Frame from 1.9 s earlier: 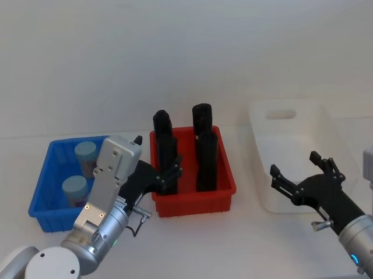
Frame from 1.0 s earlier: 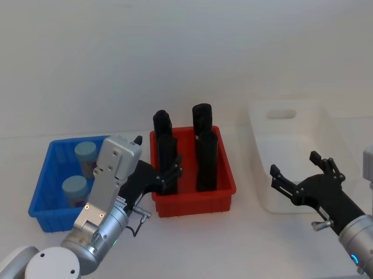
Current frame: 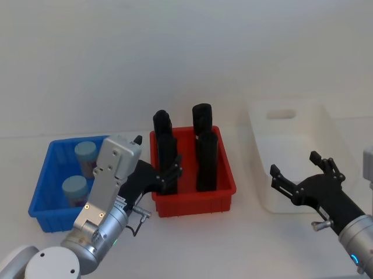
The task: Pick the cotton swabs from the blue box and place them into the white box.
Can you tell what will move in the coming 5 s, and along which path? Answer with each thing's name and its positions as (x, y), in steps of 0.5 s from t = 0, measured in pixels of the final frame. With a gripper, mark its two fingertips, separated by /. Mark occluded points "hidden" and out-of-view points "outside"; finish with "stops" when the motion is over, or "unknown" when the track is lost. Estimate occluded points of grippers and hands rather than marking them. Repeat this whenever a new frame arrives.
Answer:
cotton swab jar with blue lid: (76, 191) (76, 191) hidden (76, 191) (76, 191) (76, 191) (77, 191) (81, 184) (87, 169) (113, 160) (139, 150)
robot's left gripper: (139, 141)/(177, 159) (124, 138)/(162, 153) (94, 142)/(130, 152) (72, 152)/(107, 159) (58, 165)/(92, 171) (53, 176)/(87, 181) (61, 182)/(88, 186) (68, 177)/(90, 181) (75, 152)/(98, 158) (99, 134)/(120, 145) (130, 127)/(149, 141)

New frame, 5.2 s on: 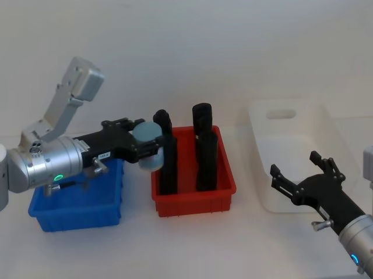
cotton swab jar with blue lid: (149, 146) (165, 146) (171, 146) (173, 146) (174, 146) (174, 146) (174, 146) (172, 146) (171, 145) (183, 143) (217, 135)
robot's left gripper: (144, 126)/(162, 141) (162, 124)/(178, 141) (168, 124)/(183, 142) (169, 124)/(185, 142) (170, 124)/(185, 142) (170, 124)/(185, 142) (170, 124)/(185, 142) (170, 124)/(185, 142) (168, 122)/(187, 143) (166, 120)/(188, 146) (166, 120)/(188, 146)
robot's right gripper: (273, 169)/(311, 155) (269, 169)/(307, 155) (248, 177)/(282, 156) (219, 189)/(248, 160) (194, 186)/(219, 154) (177, 178)/(202, 147) (165, 173)/(190, 143) (160, 166)/(179, 142) (158, 162)/(173, 143) (166, 159)/(183, 141) (203, 149)/(221, 134)

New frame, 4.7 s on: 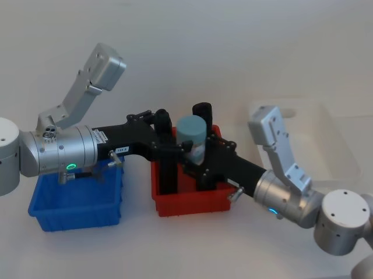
cotton swab jar with blue lid: (192, 141) (234, 132) (274, 123) (287, 127) (288, 139) (281, 164) (277, 177) stops
robot's right gripper: (180, 155)/(197, 138) (221, 144)/(240, 130) (262, 132)/(283, 122) (274, 138)/(295, 129) (275, 143)/(295, 135) (270, 147)/(299, 135) (273, 136)/(305, 124) (284, 120)/(319, 108) (289, 114)/(325, 103) stops

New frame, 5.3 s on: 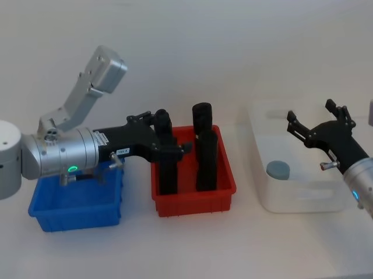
robot's left gripper: (165, 121)/(188, 147) (162, 125)/(189, 151) (158, 129)/(188, 154) (152, 133)/(185, 156) (144, 139)/(180, 158) (140, 141)/(178, 159) stops
robot's right gripper: (290, 115)/(326, 104) (283, 137)/(320, 125) (276, 160)/(313, 147) (273, 169)/(311, 155) (273, 169)/(311, 155) (273, 169)/(311, 155) (271, 168)/(309, 155) (258, 165)/(293, 150) (237, 160)/(269, 142) (220, 155)/(248, 136) (206, 153)/(232, 133)

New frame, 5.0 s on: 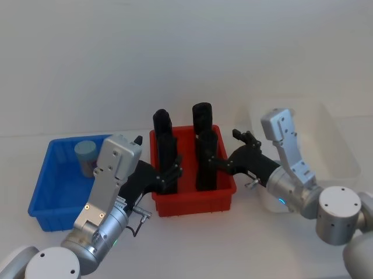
black bag roll: (207, 161) (207, 160) (207, 158) (209, 145) (222, 121) (254, 101) (298, 101) (324, 119) (326, 143) (320, 164) (319, 165)
robot's right gripper: (206, 153)/(232, 133) (198, 152)/(218, 136) (199, 149)/(211, 139) (203, 130)/(213, 123) (215, 105)/(226, 98) (251, 86)/(263, 79) (298, 84)/(312, 78) (324, 101)/(338, 96) (327, 126)/(340, 122) (316, 139)/(337, 132) (311, 135)/(346, 122)

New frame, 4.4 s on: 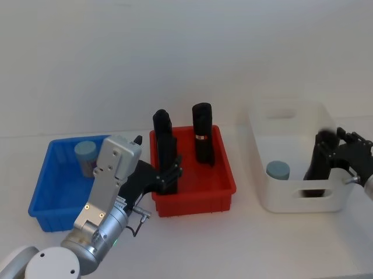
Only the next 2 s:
robot's right gripper: (319, 138)/(336, 132) (311, 137)/(344, 126) (317, 122)/(354, 108) (320, 115)/(359, 101) (321, 113)/(360, 99)

